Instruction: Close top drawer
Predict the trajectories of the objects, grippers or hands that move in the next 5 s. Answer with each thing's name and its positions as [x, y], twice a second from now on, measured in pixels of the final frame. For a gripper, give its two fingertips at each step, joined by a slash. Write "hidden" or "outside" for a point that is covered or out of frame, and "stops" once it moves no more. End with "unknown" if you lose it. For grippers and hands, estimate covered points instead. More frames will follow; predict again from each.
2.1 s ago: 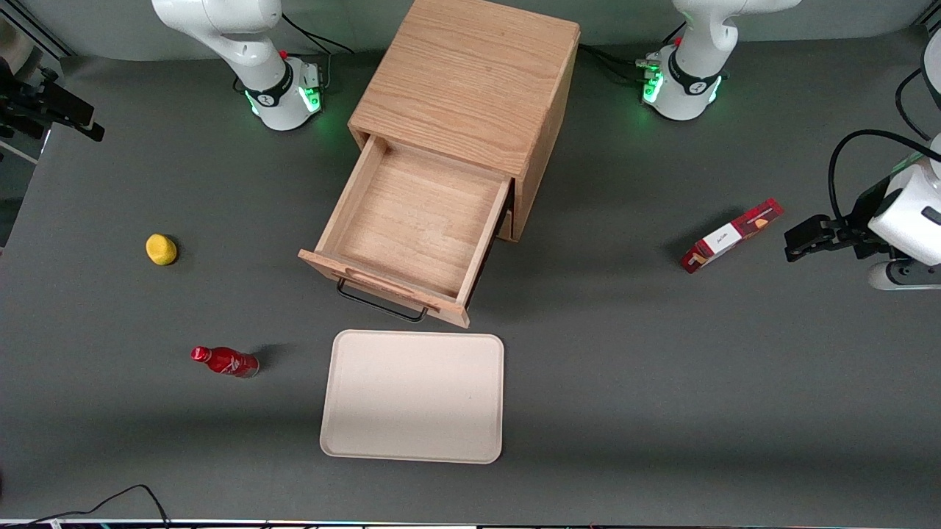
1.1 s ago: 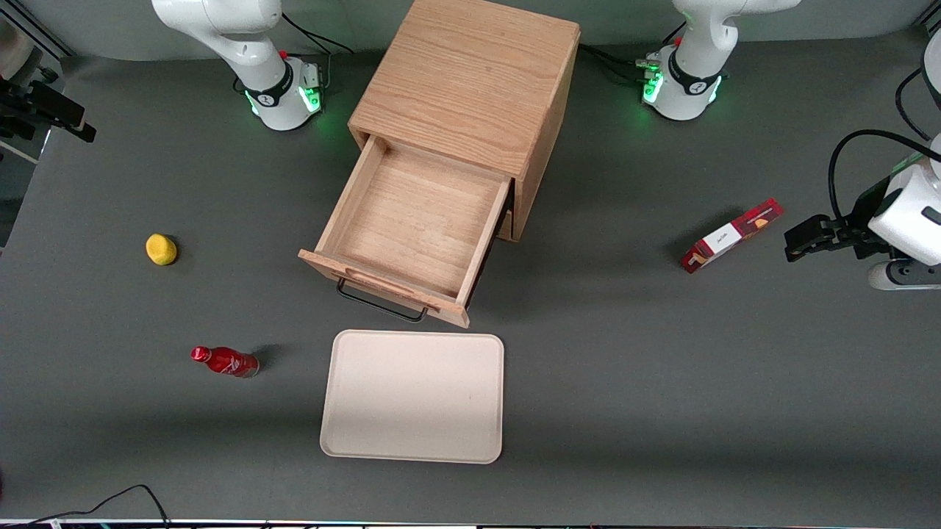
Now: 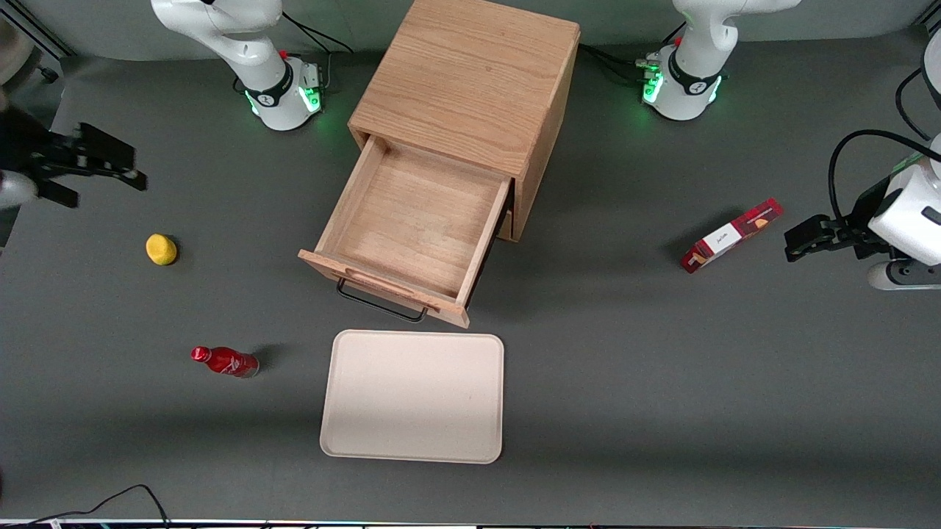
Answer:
gripper: [88, 204]/[150, 188] [198, 228]/[256, 196] [243, 252]/[289, 205] [264, 302]/[298, 251] [296, 346]/[327, 301] [319, 352]/[349, 310] [332, 348]/[360, 307] [342, 340]/[368, 299] [345, 336]/[371, 296] stops

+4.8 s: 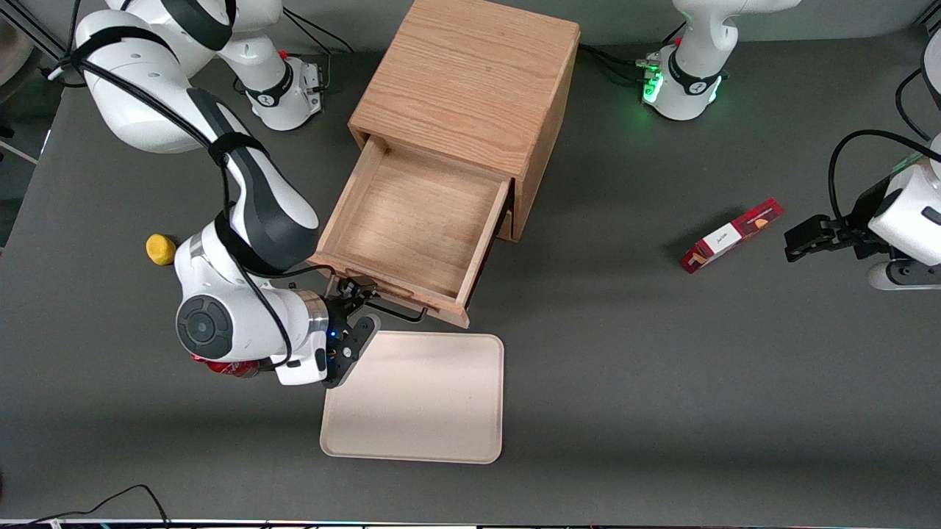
wooden top drawer: [413, 228] [416, 221] [421, 209] [428, 190] [435, 173] [442, 157] [452, 134] [459, 119] stops
gripper: [349, 335]/[375, 296] [354, 334]/[379, 296] [361, 316]/[386, 278] [374, 298]/[399, 261] [387, 276]/[412, 238] [395, 259]/[420, 221] [410, 234]/[435, 196] [420, 219]/[445, 182] [418, 217]/[445, 181] [419, 206]/[447, 167] [387, 175]/[430, 140]

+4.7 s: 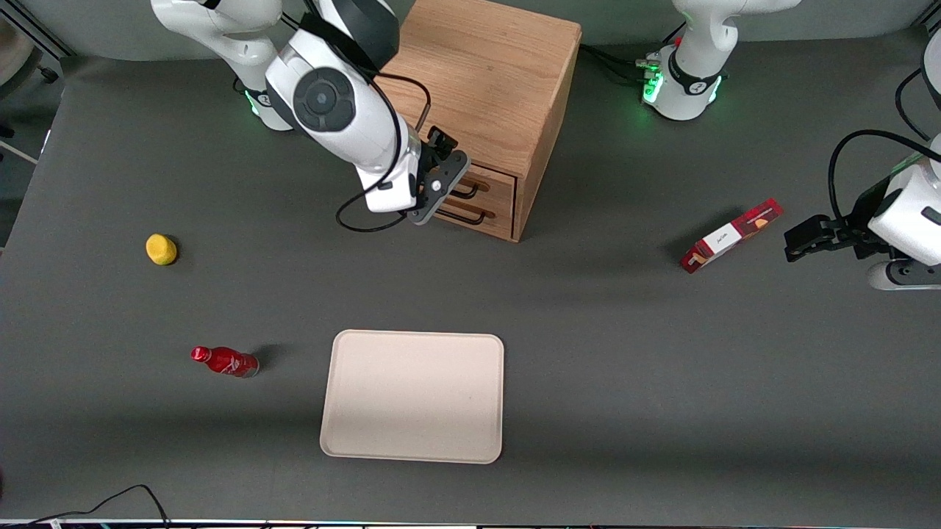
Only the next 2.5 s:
gripper: [419, 201]/[450, 163] [345, 157]/[395, 125] [207, 95]/[267, 104] [97, 109]/[153, 125] [102, 158]/[153, 170] [110, 173]/[160, 183]

